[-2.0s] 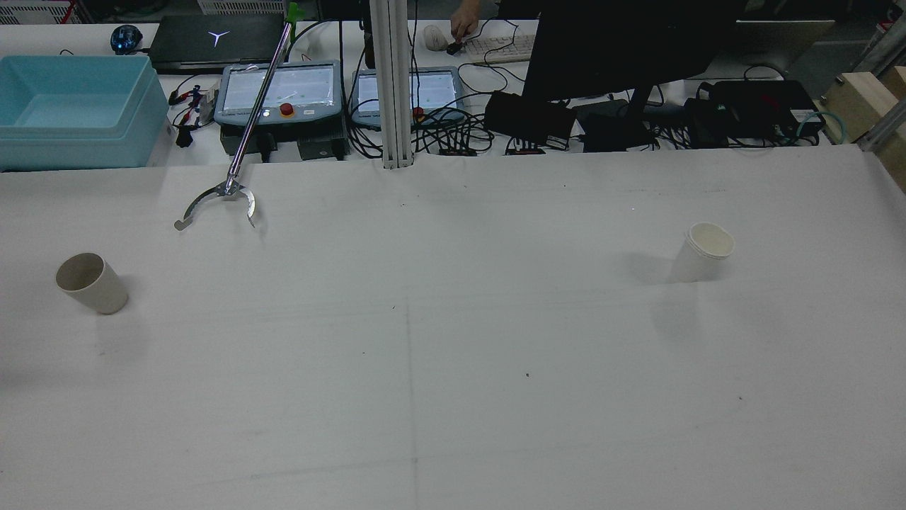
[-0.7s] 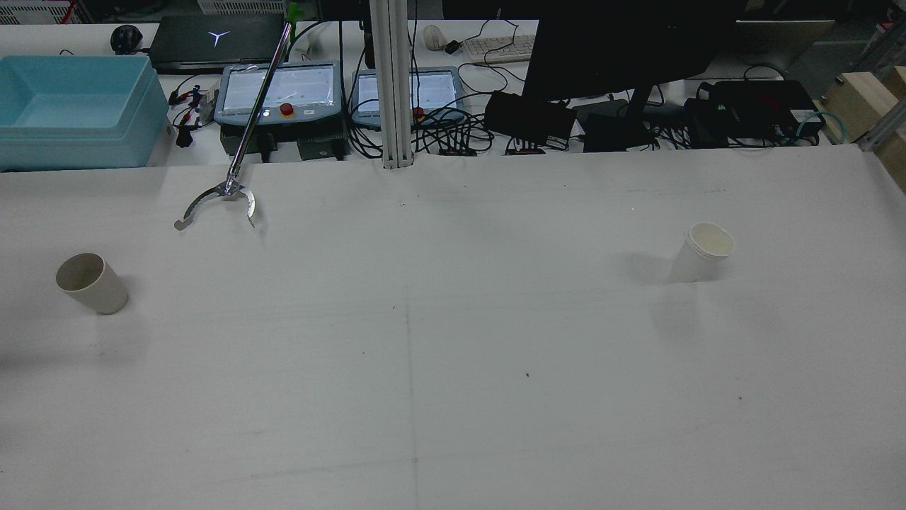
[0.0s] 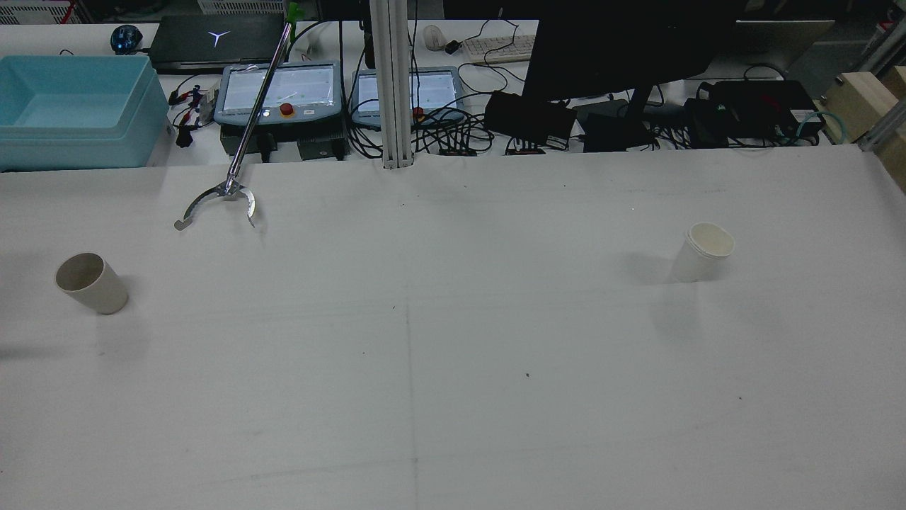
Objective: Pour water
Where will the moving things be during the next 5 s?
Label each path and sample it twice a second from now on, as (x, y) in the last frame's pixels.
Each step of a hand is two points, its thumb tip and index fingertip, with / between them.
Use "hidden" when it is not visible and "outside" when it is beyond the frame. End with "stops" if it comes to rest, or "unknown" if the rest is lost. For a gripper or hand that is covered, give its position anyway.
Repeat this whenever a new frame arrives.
left robot hand: outside outside (47, 313)/(41, 203) (49, 315)/(44, 213) (50, 312)/(43, 210) (53, 318)/(46, 213) (57, 326)/(51, 220) (71, 331)/(64, 222) (85, 328)/(70, 220) (90, 327)/(76, 219) (97, 326)/(84, 219)

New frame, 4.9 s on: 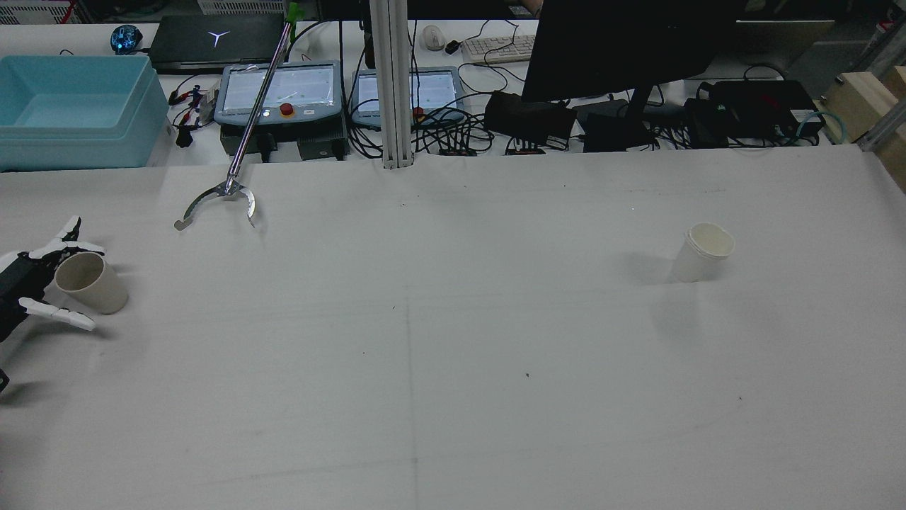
beige paper cup: (92, 283) (97, 283) (102, 282) (96, 279) (86, 275) (76, 271) (68, 270) (66, 273) (66, 274) (53, 272) (33, 269)
left robot hand: (93, 327)/(79, 218) (106, 324)/(95, 220) (119, 321)/(111, 222) (120, 314)/(117, 226) (114, 304)/(119, 232) (109, 295)/(121, 238) (104, 293)/(120, 238) (100, 301)/(118, 238) (77, 305)/(117, 237) (54, 303)/(100, 232) (36, 302)/(75, 224)

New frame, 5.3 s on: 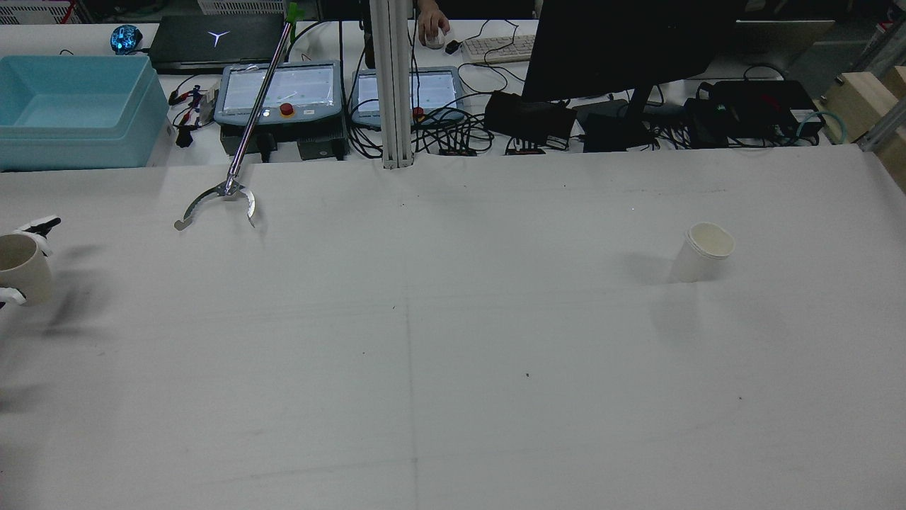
left robot hand: (24, 300)/(59, 220) (21, 287)/(43, 215) (17, 273)/(27, 210) (10, 269)/(18, 211) outside outside outside outside outside outside outside
right robot hand: outside outside outside outside (873, 128)/(903, 41) (845, 168)/(878, 90) (777, 204)/(805, 136) (735, 226)/(771, 154) (731, 225)/(784, 143) (723, 233)/(779, 151) (712, 249)/(765, 171)

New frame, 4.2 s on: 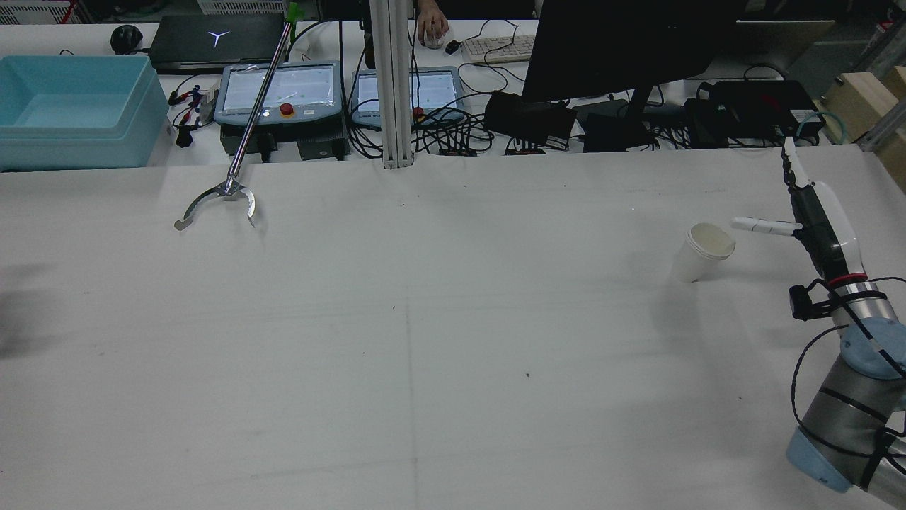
right robot hand: (731, 222)/(788, 137) (719, 238)/(774, 158) (708, 254)/(760, 178) (697, 271)/(746, 198) (691, 278)/(736, 207) (687, 276)/(732, 207) (682, 267)/(724, 200) (679, 269)/(718, 203) (676, 271)/(709, 209) (673, 274)/(693, 219) (666, 271)/(683, 219)

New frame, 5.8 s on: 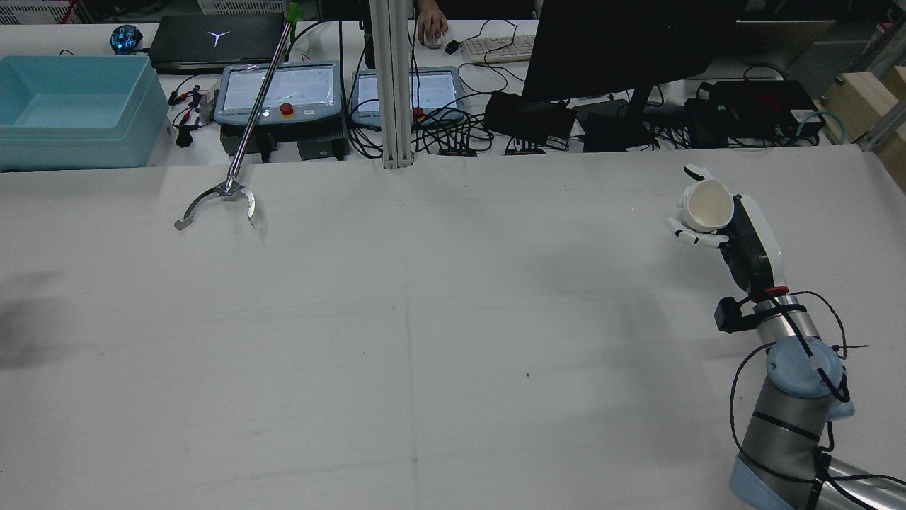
beige paper cup: hidden (72, 276) (207, 278) (301, 273) (348, 259) (381, 250) (387, 245) (393, 243) (409, 247) (428, 253) (446, 258)
white paper cup: (702, 210) (718, 168) (716, 144) (694, 122) (649, 102) (585, 91) (553, 124) (549, 145) (556, 141) (565, 134) (574, 127)
left robot hand: outside (103, 289)/(124, 231) (237, 296)/(252, 237) (331, 294)/(342, 235) (376, 282)/(387, 222) (409, 275)/(422, 212) (416, 271)/(428, 207) (422, 269)/(434, 204) (439, 275)/(451, 208) (458, 282)/(470, 212) (476, 289)/(489, 217)
right robot hand: (668, 221)/(685, 167) (682, 181)/(692, 129) (678, 156)/(690, 104) (653, 136)/(669, 80) (603, 121)/(625, 55) (547, 114)/(567, 31) (543, 166)/(541, 47) (547, 193)/(536, 66) (557, 190)/(541, 57) (567, 182)/(546, 42) (578, 175)/(552, 28)

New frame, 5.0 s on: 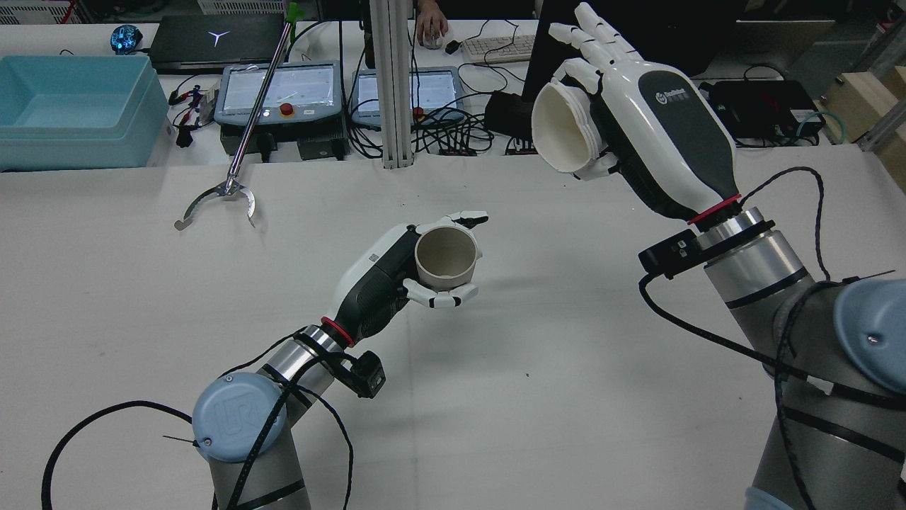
beige paper cup: (446, 258) (439, 247) (385, 223) (257, 206) (134, 226) (82, 255) (29, 285) (4, 306) (3, 311) stops
white paper cup: (573, 127) (615, 129) (681, 140) (738, 157) (761, 180) (758, 186) (755, 191) (752, 194) (750, 196) (745, 197) (733, 195)
left robot hand: (476, 289)/(488, 217) (471, 276)/(483, 205) (417, 250)/(431, 181) (289, 226)/(306, 162) (163, 244)/(180, 181) (98, 274)/(115, 205) (34, 304)/(51, 229) (3, 325)/(19, 247) (0, 331)/(16, 253) (0, 336)/(3, 264) (0, 339)/(3, 269)
right robot hand: (578, 176)/(551, 28) (607, 172)/(603, 46) (655, 168)/(675, 81) (705, 166)/(721, 107) (730, 185)/(742, 134) (729, 187)/(743, 136) (728, 190)/(744, 139) stops

